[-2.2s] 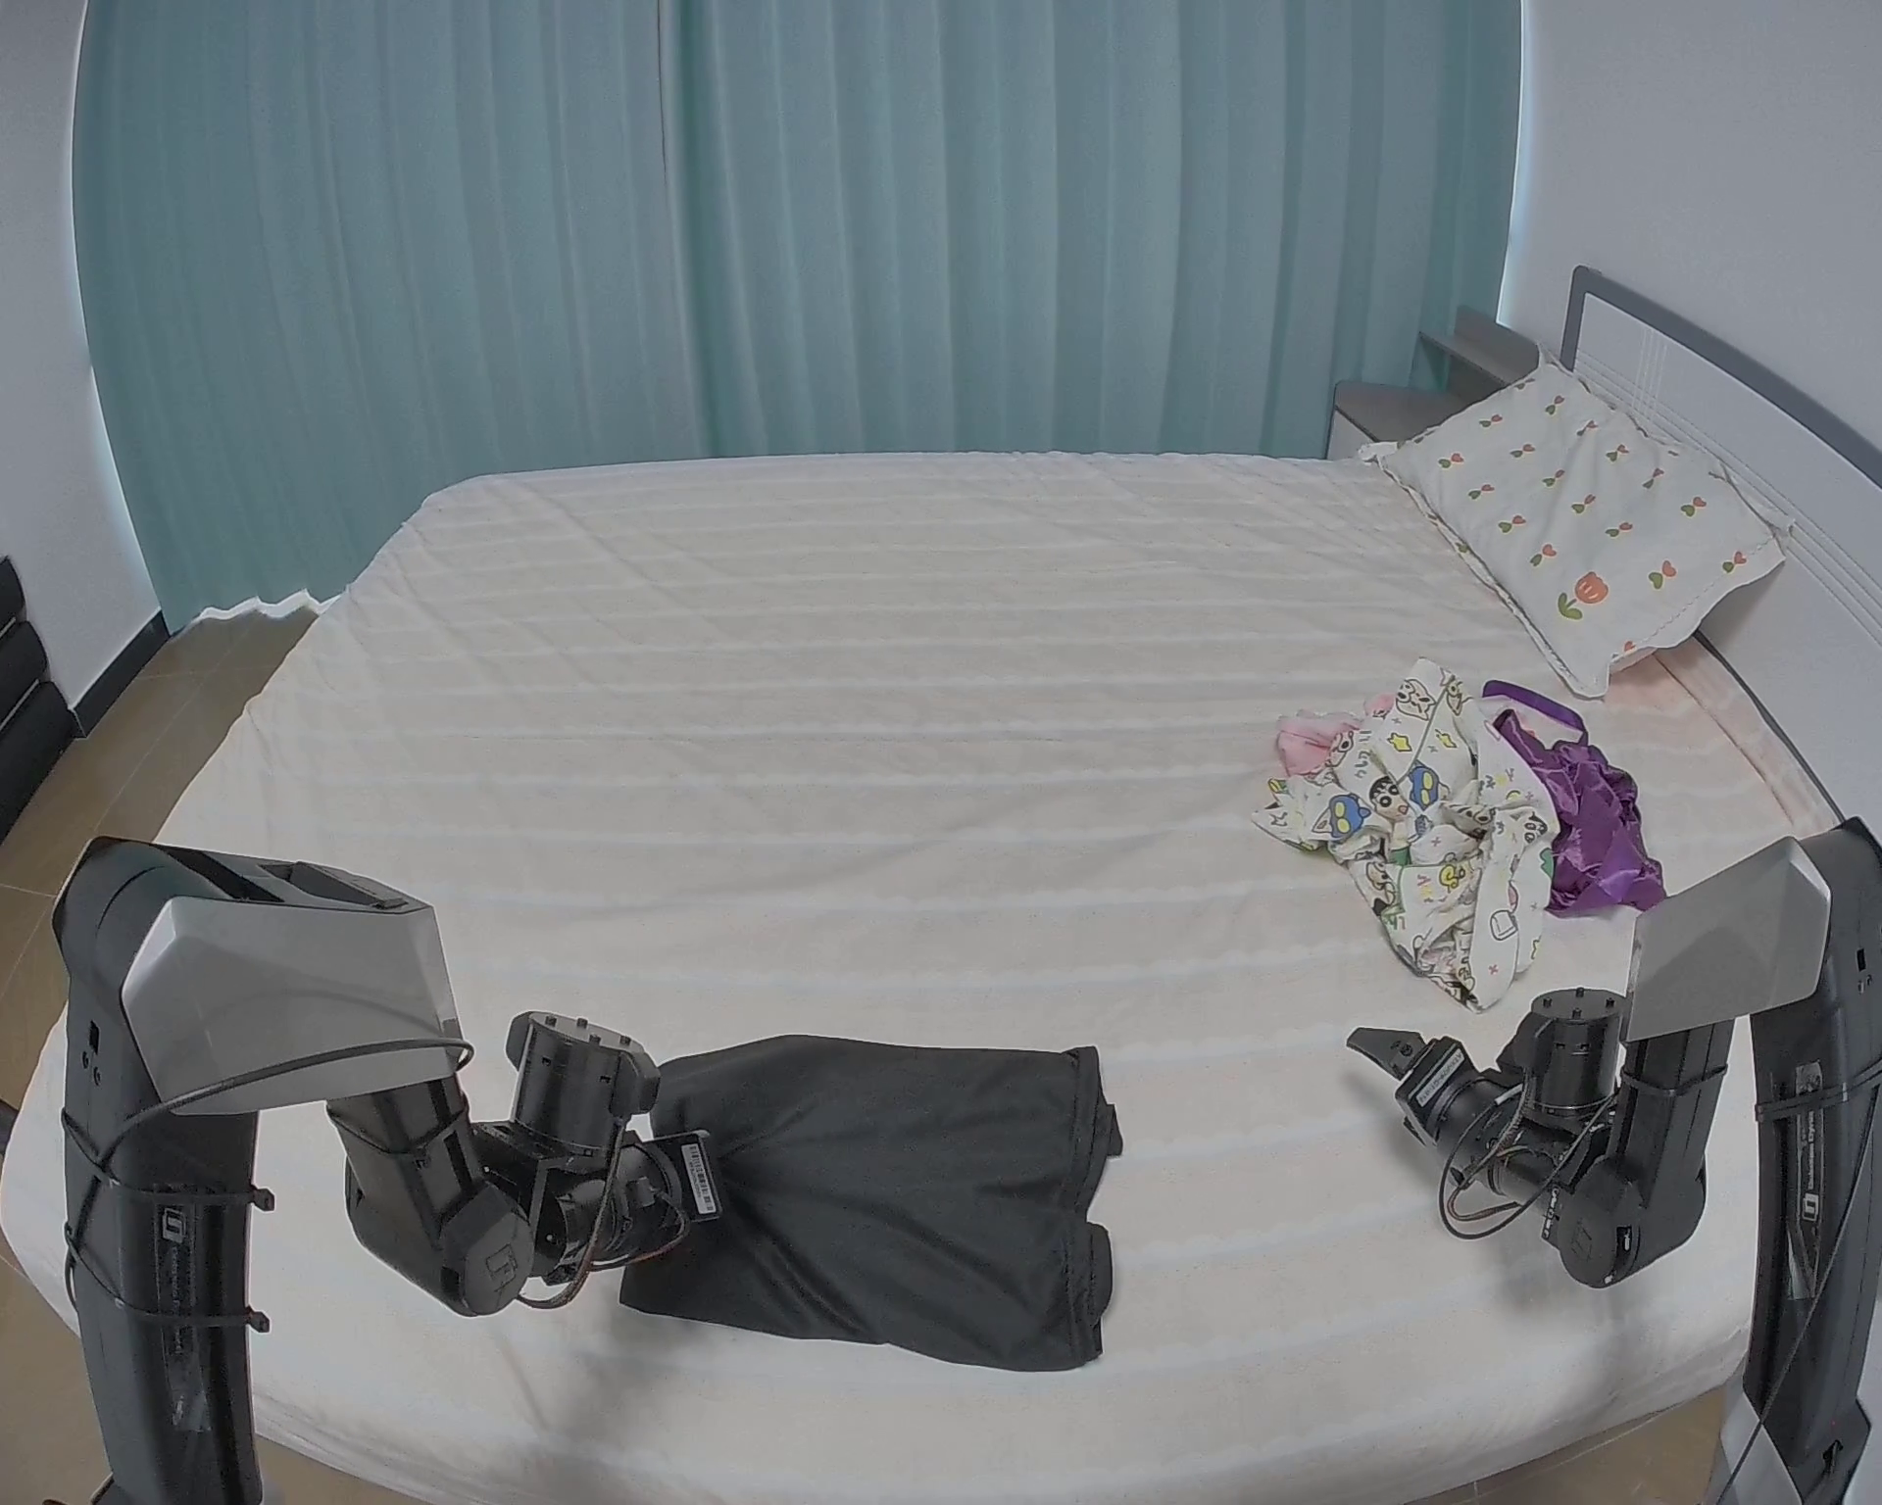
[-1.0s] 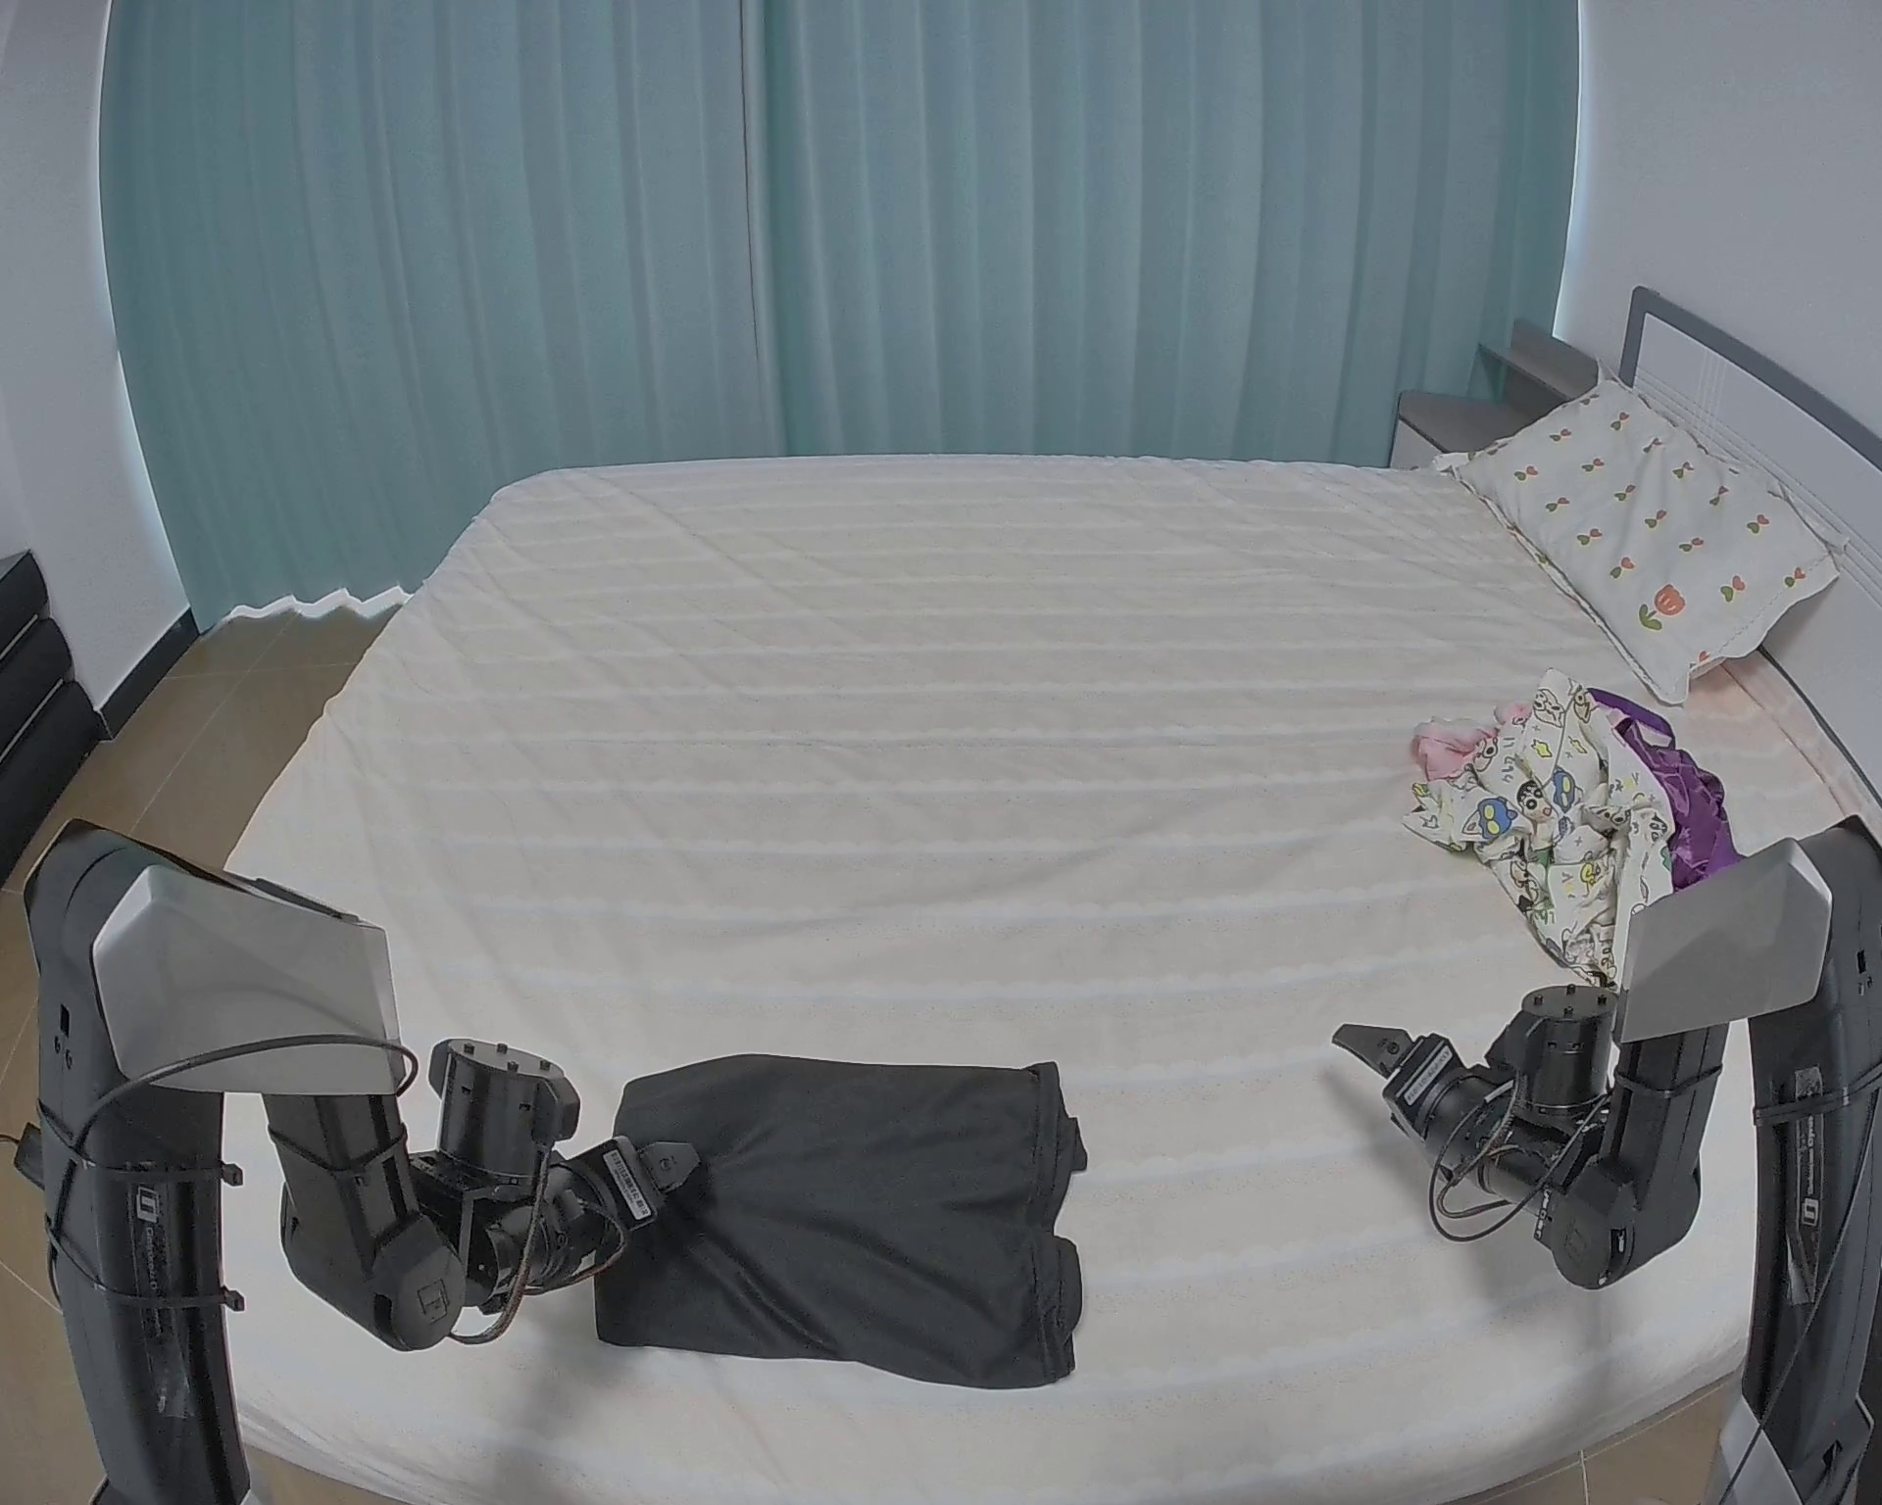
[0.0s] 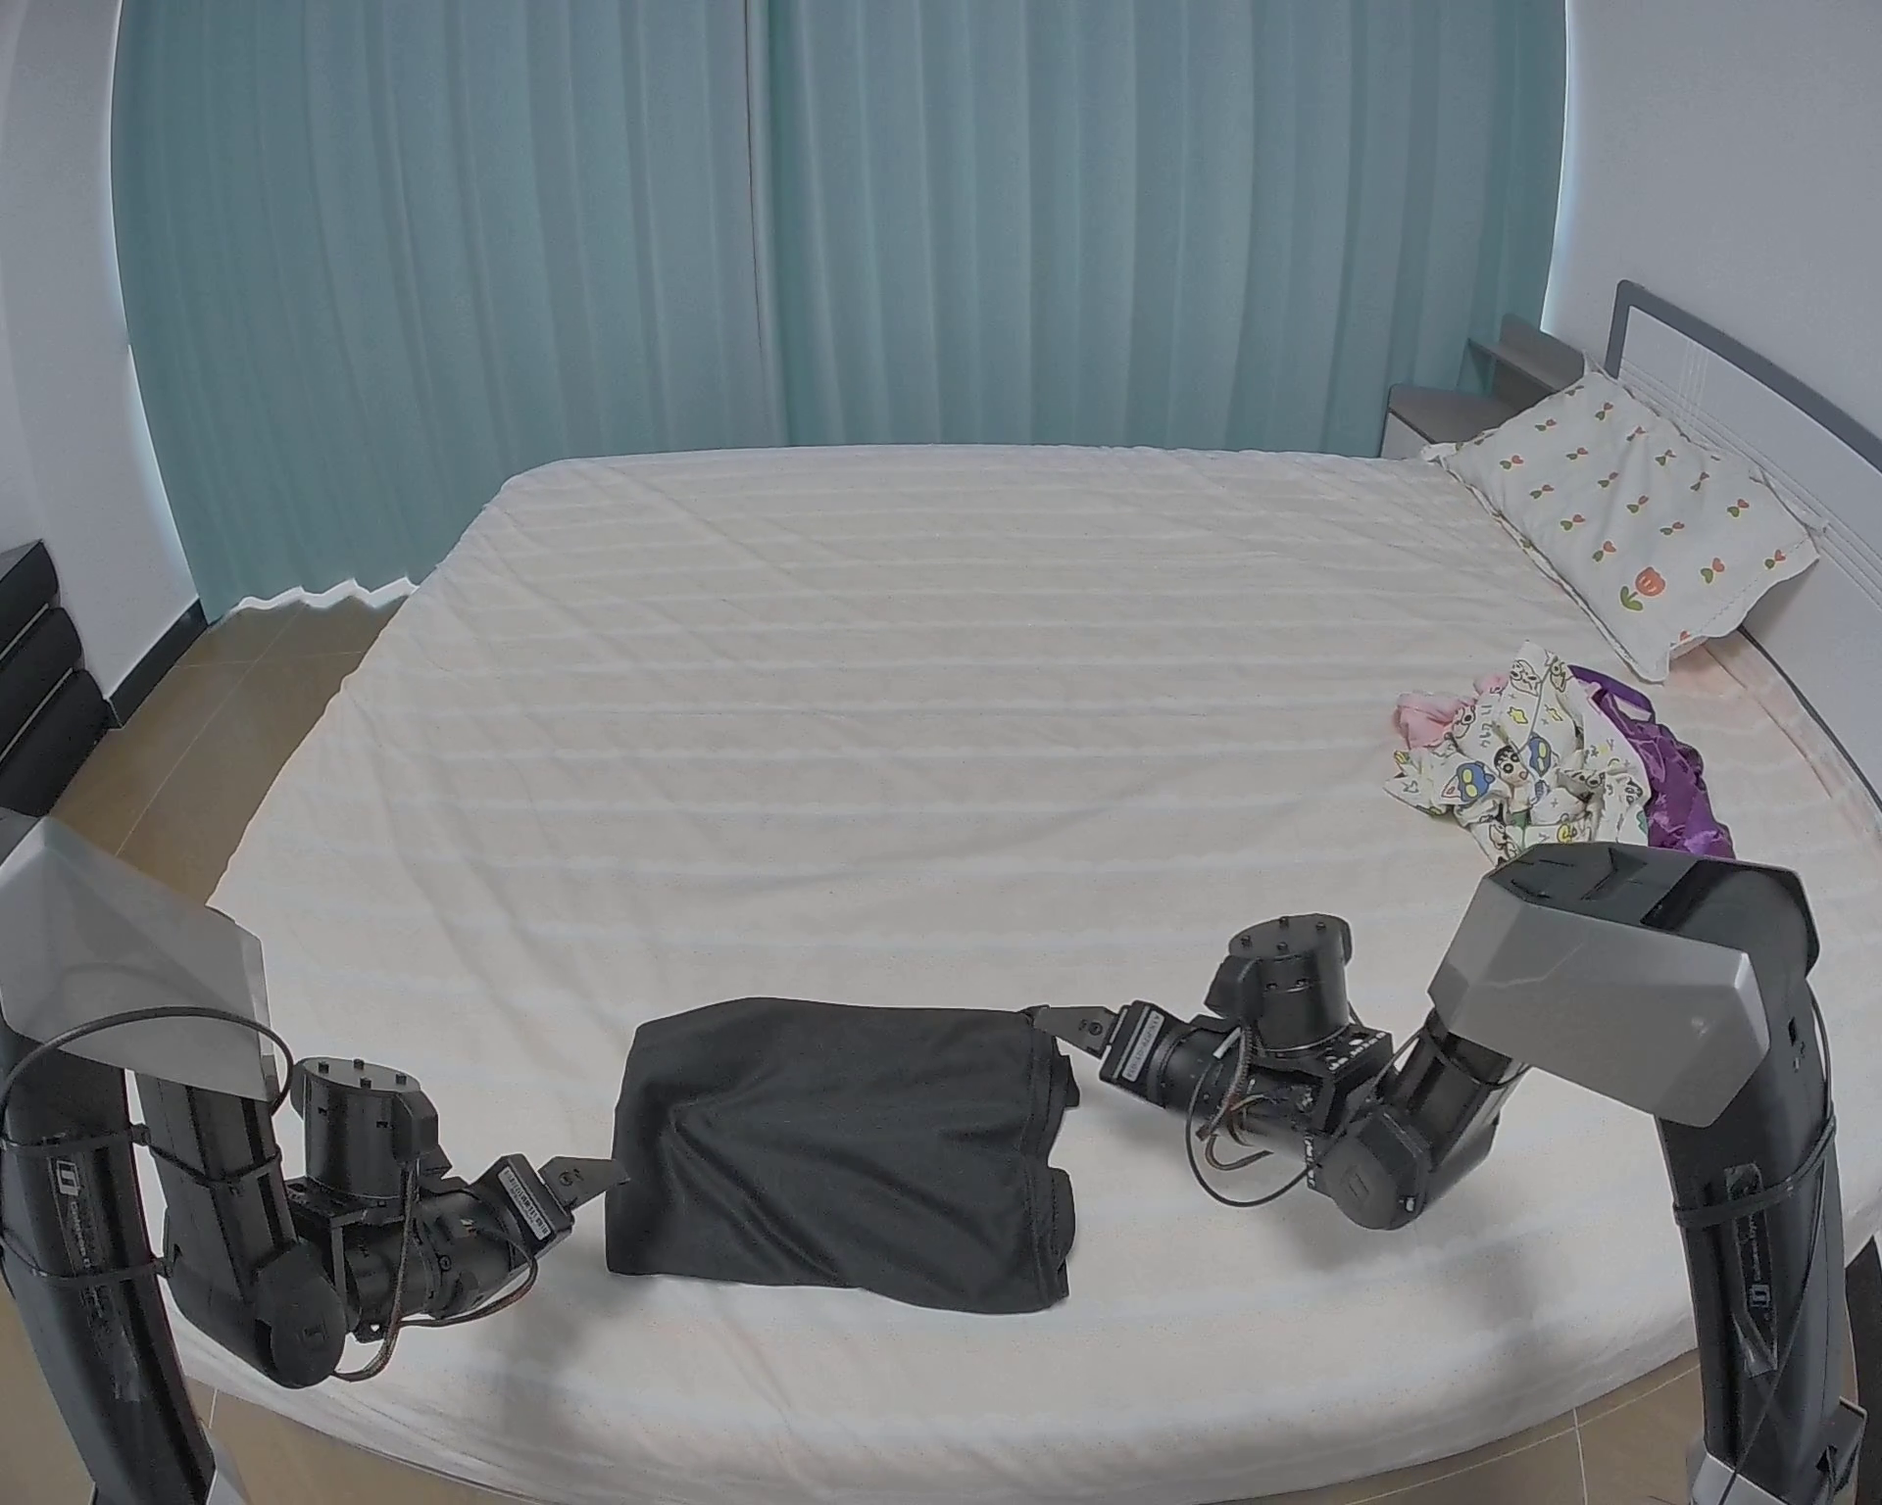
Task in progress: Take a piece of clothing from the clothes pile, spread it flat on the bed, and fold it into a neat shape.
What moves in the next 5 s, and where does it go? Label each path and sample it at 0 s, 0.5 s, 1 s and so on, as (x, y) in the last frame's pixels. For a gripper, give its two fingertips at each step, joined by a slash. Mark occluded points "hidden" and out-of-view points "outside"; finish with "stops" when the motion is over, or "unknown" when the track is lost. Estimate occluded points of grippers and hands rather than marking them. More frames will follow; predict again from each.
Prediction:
dark gray garment: (844, 1149) (844, 1143) (850, 1138) (857, 1133) (859, 1118) (859, 1100) (861, 1080) stops
robot's left gripper: (531, 1243)/(618, 1172) (533, 1247)/(619, 1175) (533, 1247)/(619, 1176) (533, 1248)/(620, 1177) (533, 1248)/(619, 1177) (533, 1248)/(620, 1177) (534, 1248)/(622, 1177) (535, 1248)/(622, 1177) (534, 1248)/(621, 1177) (532, 1250)/(619, 1179) (481, 1144)/(568, 1073)
robot's right gripper: (1051, 1014)/(1144, 1065) (1008, 1016)/(1082, 1052) (1062, 1005)/(1067, 1007) (1080, 983)/(1086, 987) (1046, 995)/(1144, 1039) (1008, 1137)/(1117, 1143) (989, 1173)/(1100, 1167) (1064, 1188)/(1071, 1187) (1065, 1207)/(1093, 1204) (1068, 1140)/(1186, 1136) (1217, 1011)/(1337, 1029)

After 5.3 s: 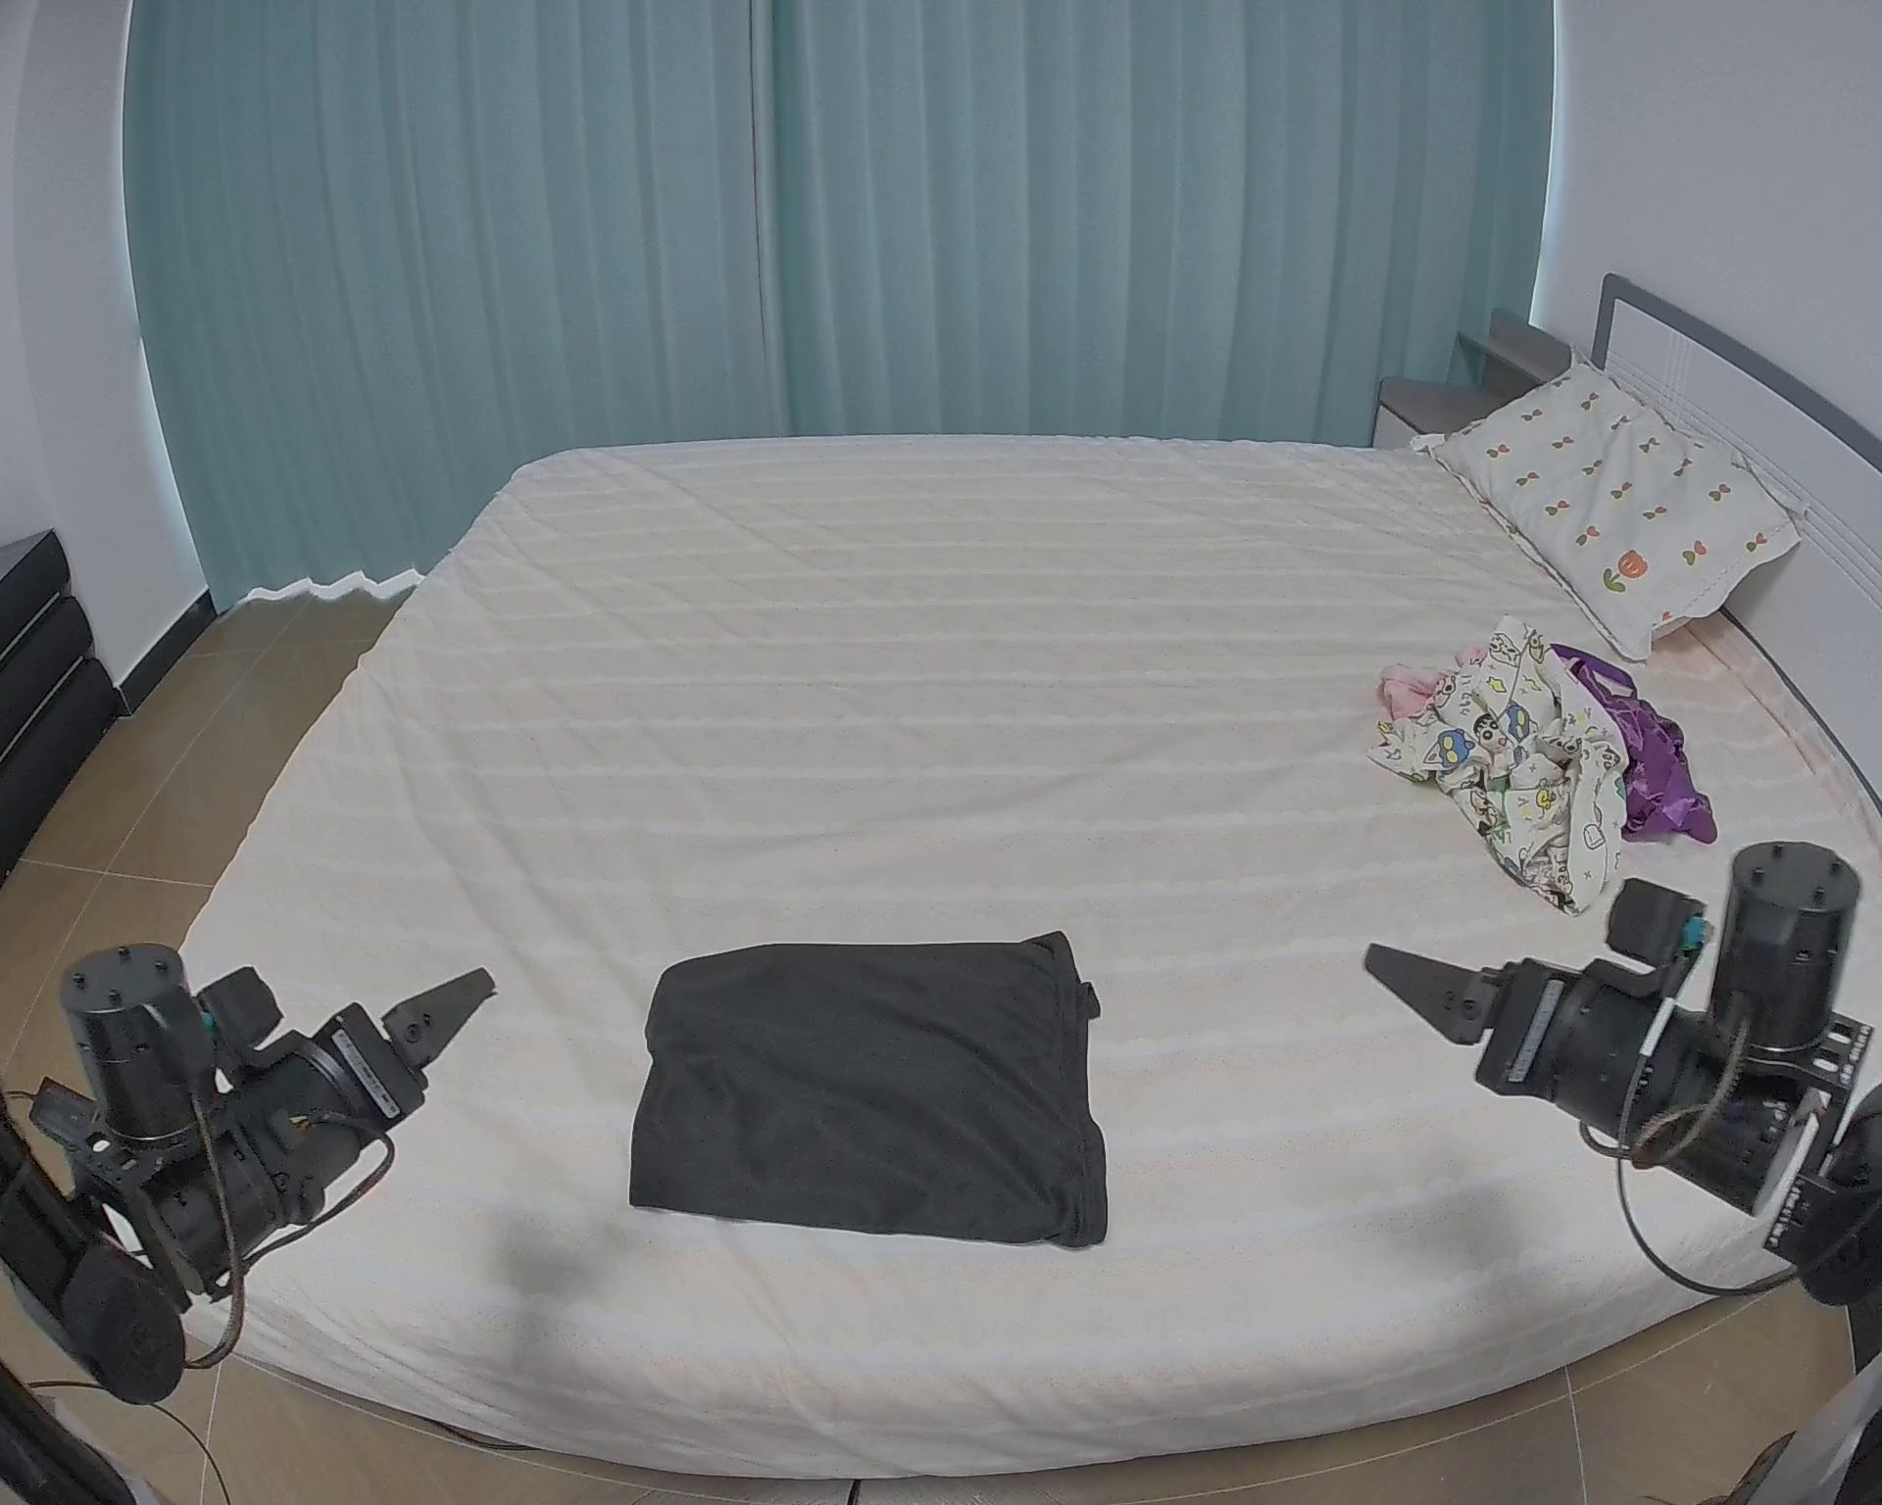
robot's left gripper: (398, 1054)/(485, 983) (270, 1110)/(357, 1060) (218, 1239)/(295, 1239) (164, 1277)/(266, 1344) (84, 1240)/(213, 1316) stops
robot's right gripper: (1372, 951)/(1482, 977) (1633, 980)/(1717, 984) (1743, 1152)/(1818, 1139) (1807, 1191)/(1879, 1156) (1757, 1277)/(1859, 1205) stops

